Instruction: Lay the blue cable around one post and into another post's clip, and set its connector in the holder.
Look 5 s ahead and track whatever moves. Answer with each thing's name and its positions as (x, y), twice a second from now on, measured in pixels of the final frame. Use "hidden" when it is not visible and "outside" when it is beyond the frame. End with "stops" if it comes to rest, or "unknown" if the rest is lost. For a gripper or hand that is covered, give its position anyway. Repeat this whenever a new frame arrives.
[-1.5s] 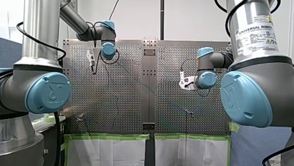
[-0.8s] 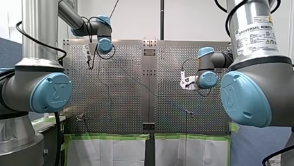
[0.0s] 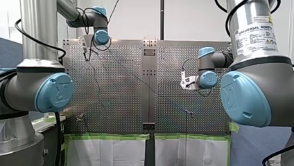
thin blue cable: (123, 68) (121, 70) (119, 71) (118, 72) (118, 76) (118, 77) (118, 78) (118, 79) stops
robot's left gripper: (98, 40) (93, 39) (88, 38) (84, 36) (82, 42) (80, 43) (80, 54) (84, 58) (86, 63) (88, 61) (90, 63)

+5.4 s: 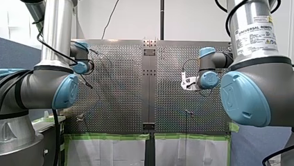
robot's left gripper: (91, 65) (95, 67) (93, 67) (91, 66) (91, 64) (85, 59) (79, 42) (78, 23) (84, 26) (90, 28) (93, 32)

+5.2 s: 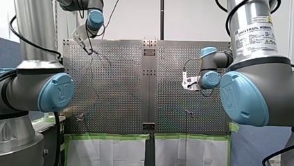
robot's left gripper: (91, 34) (82, 34) (75, 39) (78, 42) (84, 39) (89, 37) (95, 42) (99, 43) (97, 46) (95, 45) (91, 44)

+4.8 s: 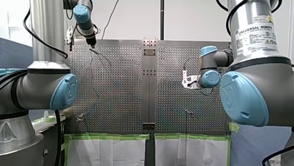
robot's left gripper: (93, 44) (90, 44) (88, 44) (90, 44) (101, 51) (106, 68) (111, 85) (115, 103) (119, 117) (127, 118) (124, 113)
robot's right gripper: (197, 84) (197, 84) (197, 84) (197, 83) (196, 83) (190, 87) (180, 90) (169, 91) stops

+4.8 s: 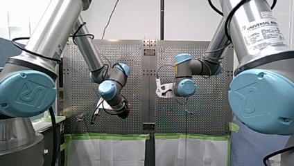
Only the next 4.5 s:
robot's left gripper: (126, 115) (124, 110) (123, 105) (124, 101) (125, 97) (126, 94) stops

